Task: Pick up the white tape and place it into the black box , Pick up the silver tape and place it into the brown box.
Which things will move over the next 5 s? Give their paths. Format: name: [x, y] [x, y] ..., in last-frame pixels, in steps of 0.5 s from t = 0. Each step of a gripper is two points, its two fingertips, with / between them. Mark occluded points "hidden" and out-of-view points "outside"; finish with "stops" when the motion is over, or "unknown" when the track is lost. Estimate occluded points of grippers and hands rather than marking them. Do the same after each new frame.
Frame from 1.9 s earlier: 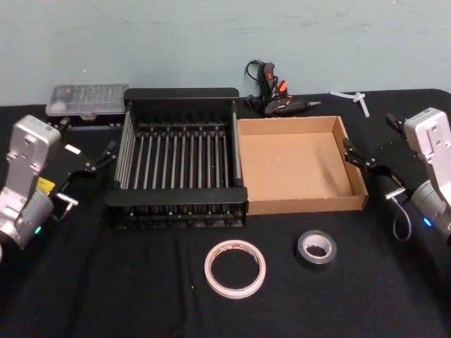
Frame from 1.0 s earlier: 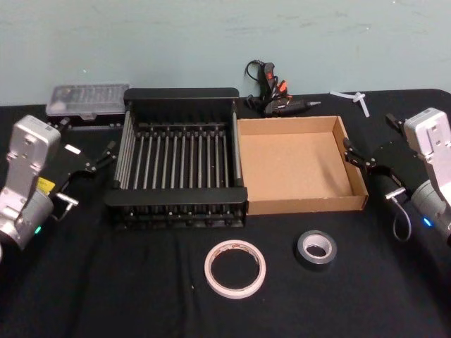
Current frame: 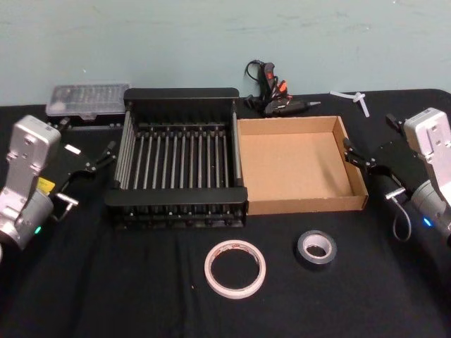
robot's right gripper: [347, 136]/[387, 115] [347, 136]/[387, 115] [345, 141]/[385, 121] [340, 162]/[379, 140] [335, 188]/[373, 164] [327, 226]/[364, 203] [320, 233]/[356, 213] [313, 235]/[348, 214] [312, 238]/[346, 217] [312, 238]/[346, 218] [320, 233]/[338, 222]

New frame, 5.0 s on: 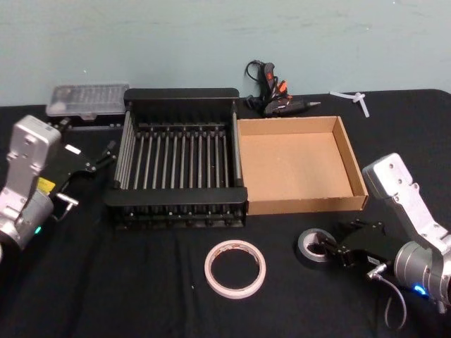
silver tape roll: [316, 249] [320, 247] [321, 239] [317, 211] [315, 165] [309, 144] [304, 149] [302, 160] [301, 166] [303, 165] [304, 164]
robot's right gripper: [320, 233]/[338, 222] [328, 229]/[333, 226] [327, 225]/[332, 222] [325, 196]/[330, 193] [326, 145]/[332, 142] [319, 126]/[325, 123] [312, 132]/[317, 129] [311, 136]/[317, 133] [305, 137]/[322, 129] [297, 142]/[330, 125] [295, 143]/[332, 124]

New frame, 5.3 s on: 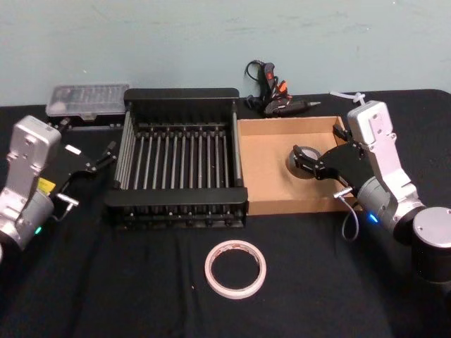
robot's right gripper: [297, 143]/[334, 125] [298, 154]/[336, 135] [294, 189]/[332, 166] [277, 227]/[312, 199] [256, 245]/[289, 215] [242, 257]/[274, 226] [235, 262]/[265, 231] [231, 262]/[262, 232] [229, 264]/[259, 234] stops

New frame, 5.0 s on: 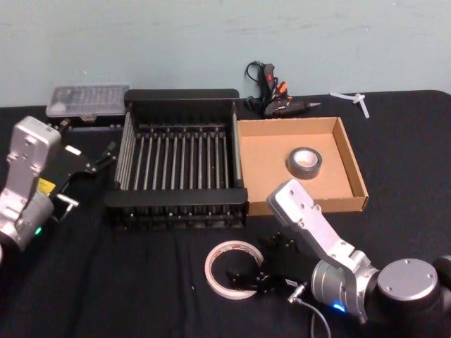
white tape roll: [235, 270] [237, 268] [235, 274] [233, 276] [230, 271] [228, 261] [225, 228] [223, 194] [212, 164] [196, 137] [191, 135]
robot's right gripper: [229, 266]/[260, 237] [232, 262]/[256, 239] [240, 255]/[250, 246] [244, 253]/[248, 249] [242, 249]/[246, 245] [239, 239]/[242, 235] [239, 217]/[243, 213] [239, 170]/[243, 166] [230, 133]/[234, 129] [209, 107]/[213, 104] [201, 110]/[205, 107]

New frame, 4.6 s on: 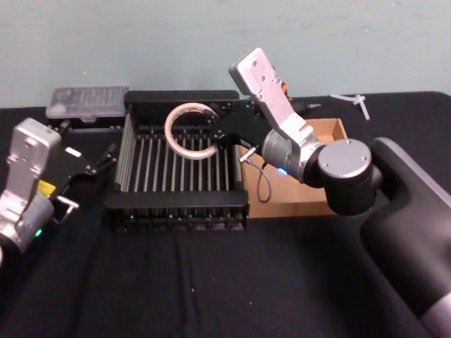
white tape roll: [193, 131] [191, 137] [188, 142] [191, 148] [193, 155] [195, 158] stops
robot's right gripper: [207, 106]/[211, 102] [201, 112]/[205, 109] [201, 119]/[205, 116] [199, 120]/[206, 115] [191, 125]/[212, 109] [186, 128]/[218, 104] [214, 94]/[250, 71] [287, 98]/[327, 81] [309, 126]/[348, 111] stops

